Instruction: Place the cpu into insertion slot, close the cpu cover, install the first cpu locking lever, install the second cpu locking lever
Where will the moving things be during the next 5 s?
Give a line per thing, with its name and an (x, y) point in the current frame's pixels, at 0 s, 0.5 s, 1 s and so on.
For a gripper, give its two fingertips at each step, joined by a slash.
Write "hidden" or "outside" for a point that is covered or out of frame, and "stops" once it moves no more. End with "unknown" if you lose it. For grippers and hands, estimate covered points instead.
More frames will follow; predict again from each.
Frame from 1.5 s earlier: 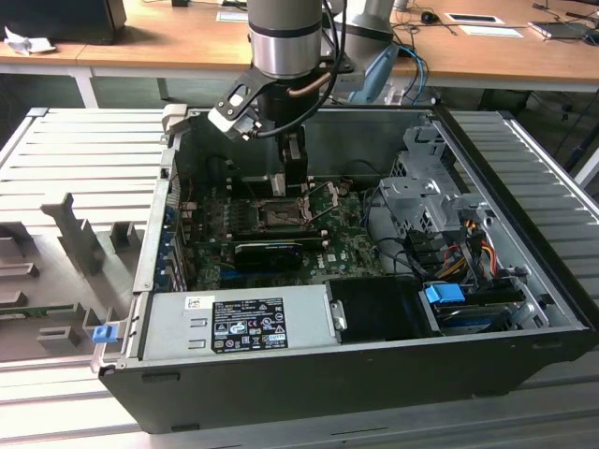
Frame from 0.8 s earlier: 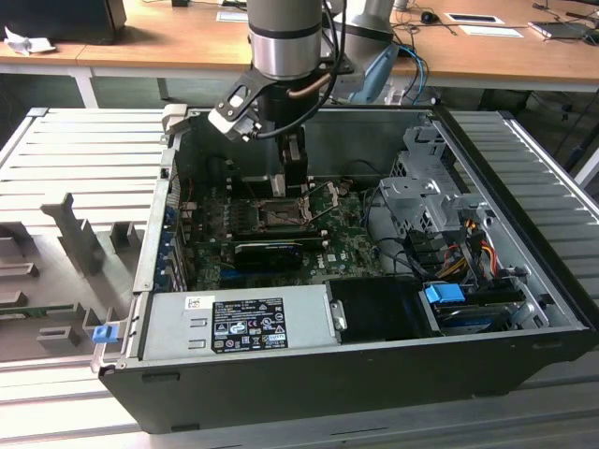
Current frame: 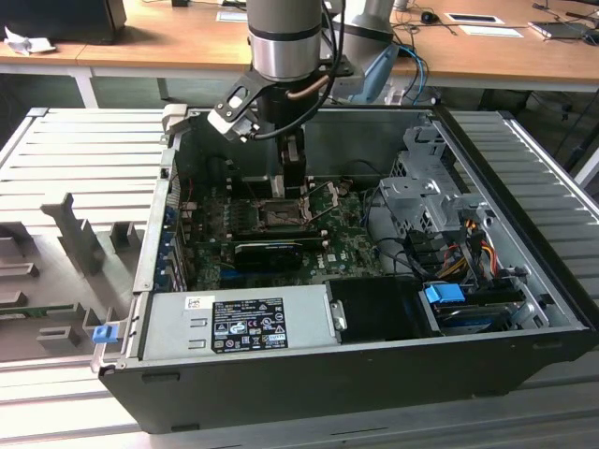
silver CPU chip: (286, 186) (286, 188) (286, 189) (286, 191) (285, 192) (285, 193) (285, 193) (285, 194) (285, 196) (284, 200) (283, 205)
gripper: (297, 208)/(293, 187) (296, 211)/(292, 191) (296, 213)/(292, 192) (296, 214)/(292, 194) (296, 215)/(292, 194) (296, 215)/(292, 194) (296, 215)/(292, 195) (296, 215)/(292, 195) (295, 217)/(291, 196) (294, 221)/(290, 200) (293, 222)/(290, 202)

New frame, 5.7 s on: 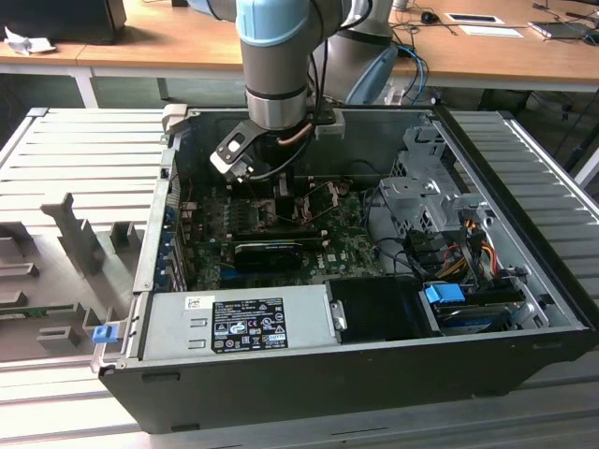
gripper: (289, 232)/(287, 213) (289, 233)/(286, 214) (289, 234)/(286, 214) (289, 235)/(286, 212) (289, 234)/(286, 209) (289, 233)/(285, 208) (289, 232)/(286, 207) (288, 226)/(287, 214) (288, 220)/(287, 219) stops

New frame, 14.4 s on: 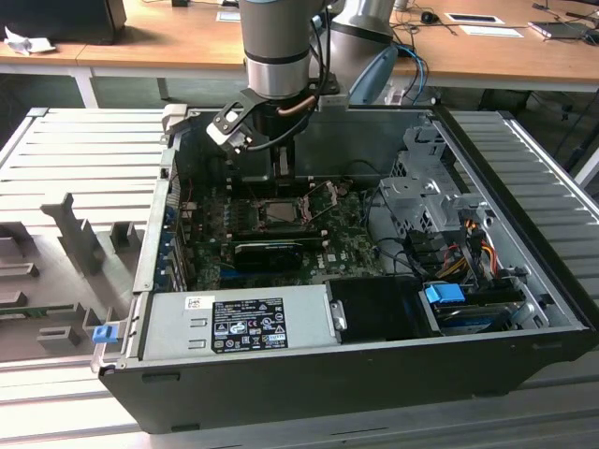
gripper: (288, 203)/(288, 203) (288, 202)/(288, 202) (293, 202)/(292, 201) (293, 199)/(293, 199) (293, 196)/(293, 196) (293, 195)/(293, 194) stops

